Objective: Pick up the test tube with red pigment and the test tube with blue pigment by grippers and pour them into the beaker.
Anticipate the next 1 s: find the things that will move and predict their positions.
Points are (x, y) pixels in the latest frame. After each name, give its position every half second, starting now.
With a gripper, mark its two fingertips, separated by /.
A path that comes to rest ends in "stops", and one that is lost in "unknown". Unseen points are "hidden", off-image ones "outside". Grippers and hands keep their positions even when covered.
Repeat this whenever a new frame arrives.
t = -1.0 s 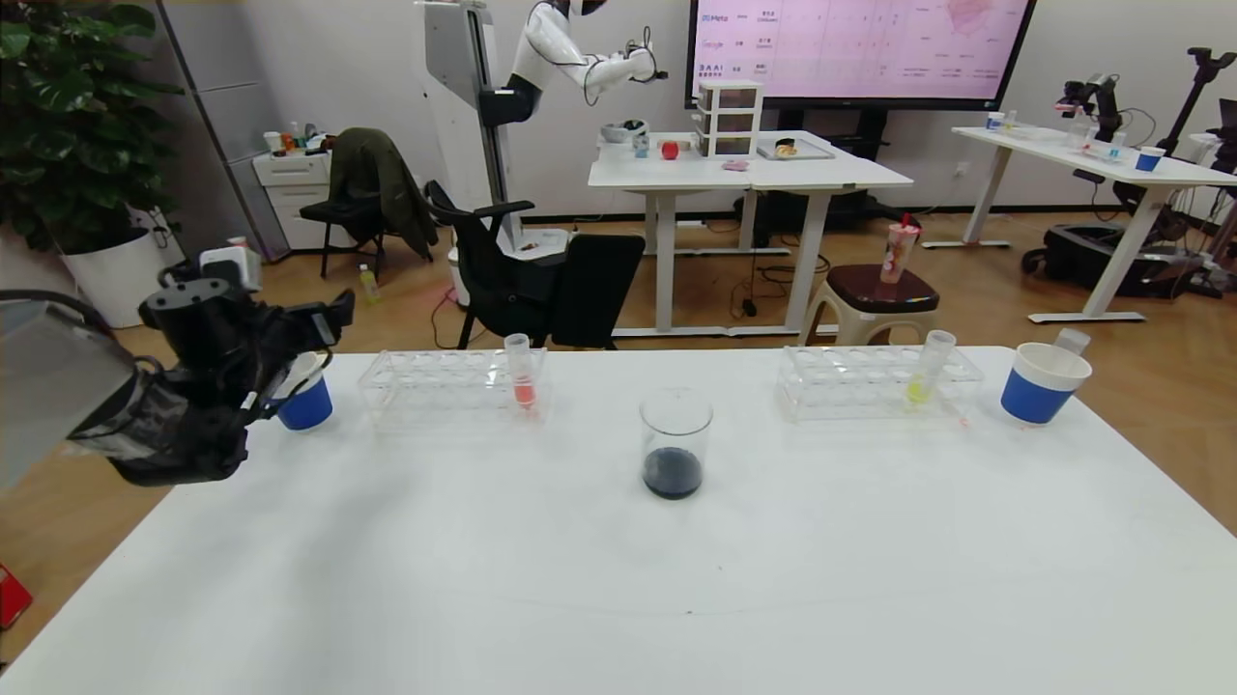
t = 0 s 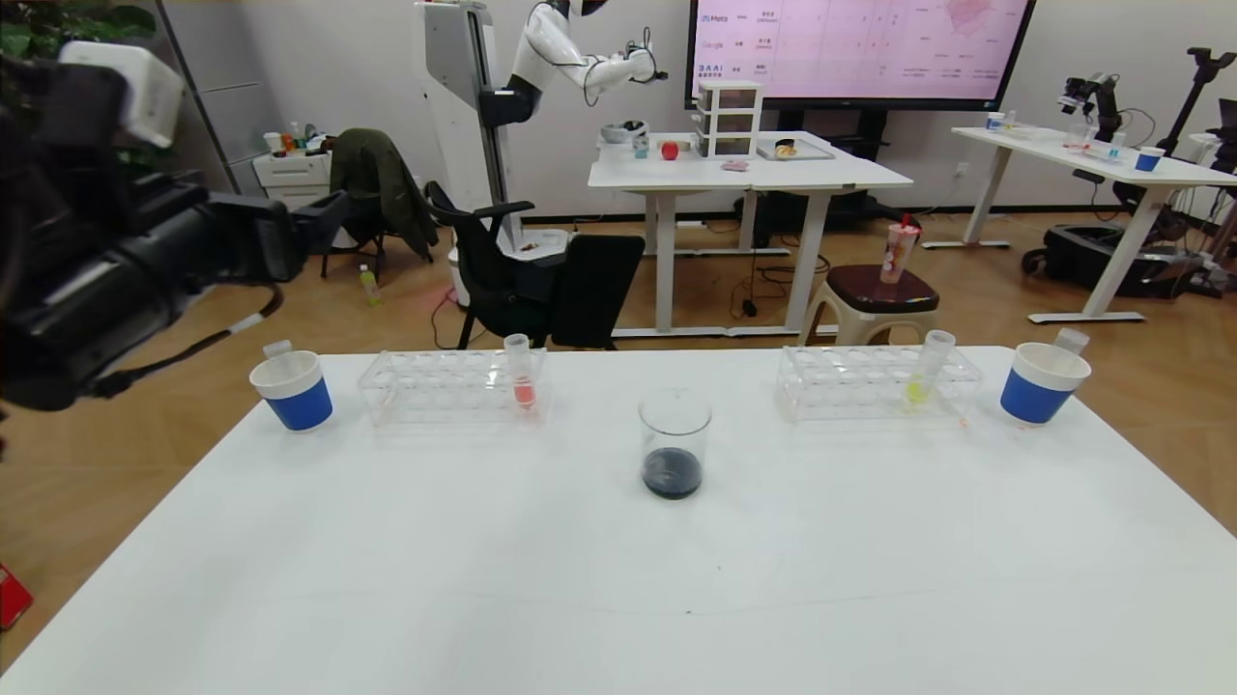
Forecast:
robot's left gripper: (190, 186)/(329, 203) outside/(34, 382) outside

